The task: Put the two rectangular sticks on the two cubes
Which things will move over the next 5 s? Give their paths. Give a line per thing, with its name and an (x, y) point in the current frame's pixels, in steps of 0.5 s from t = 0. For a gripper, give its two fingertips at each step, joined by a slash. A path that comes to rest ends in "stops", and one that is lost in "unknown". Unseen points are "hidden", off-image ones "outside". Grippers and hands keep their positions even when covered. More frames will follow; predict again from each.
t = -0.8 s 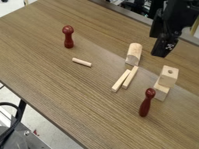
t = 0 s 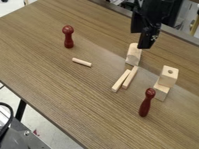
rectangular wooden stick: (121, 81) (121, 81) (121, 81) (121, 81) (121, 81) (121, 81) (121, 81) (119, 80) (120, 72) (122, 62) (124, 52)
rectangular wooden stick: (130, 77) (130, 77) (130, 77) (130, 77) (130, 77) (130, 77) (130, 77) (127, 76) (128, 67) (131, 56) (133, 46)
black robot gripper: (135, 32)/(143, 48) (125, 43)/(136, 58) (115, 53)/(128, 68) (109, 61)/(125, 75) (114, 60)/(132, 72) (117, 64)/(137, 75) (118, 68)/(136, 76) (121, 70)/(132, 74) (124, 61)/(134, 65) (126, 50)/(137, 55) (129, 40)/(140, 44)

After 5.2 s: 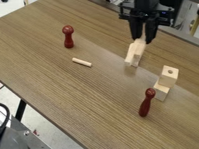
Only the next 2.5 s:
rectangular wooden stick: (132, 52) (150, 56) (163, 63) (166, 69) (168, 70) (169, 71)
rectangular wooden stick: (141, 46) (159, 50) (170, 58) (173, 63) (175, 65) (175, 69)
black robot gripper: (136, 39)/(148, 44) (153, 44)/(165, 48) (164, 52)/(176, 56) (167, 58)/(179, 62) (168, 59)/(181, 63) (164, 59)/(184, 65)

